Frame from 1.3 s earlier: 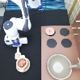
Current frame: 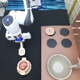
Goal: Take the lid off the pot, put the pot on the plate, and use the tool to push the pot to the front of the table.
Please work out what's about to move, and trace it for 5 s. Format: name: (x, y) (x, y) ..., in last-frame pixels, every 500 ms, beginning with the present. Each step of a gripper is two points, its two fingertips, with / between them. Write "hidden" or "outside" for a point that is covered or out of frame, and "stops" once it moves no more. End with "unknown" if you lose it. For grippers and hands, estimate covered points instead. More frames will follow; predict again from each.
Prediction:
cream slotted spatula: (22, 48) (23, 52) (23, 57) (23, 60) (23, 59) (23, 56) (23, 51) (28, 47) (31, 45) (31, 43) (31, 43)
pink pot with cream handles and food inside: (23, 66) (23, 68) (22, 71) (22, 75) (22, 76) stops
cream plate: (24, 67) (24, 69) (24, 72) (23, 76) (23, 77) stops
gripper: (21, 40)/(23, 40) (23, 44)/(25, 44) (22, 49)/(24, 49) (22, 53)/(24, 53) (22, 51)/(24, 51) (22, 48)/(24, 47) (22, 43)/(24, 43) (26, 39)/(28, 39) (30, 38)/(31, 37) (29, 35)/(32, 35) (25, 33)/(33, 33)

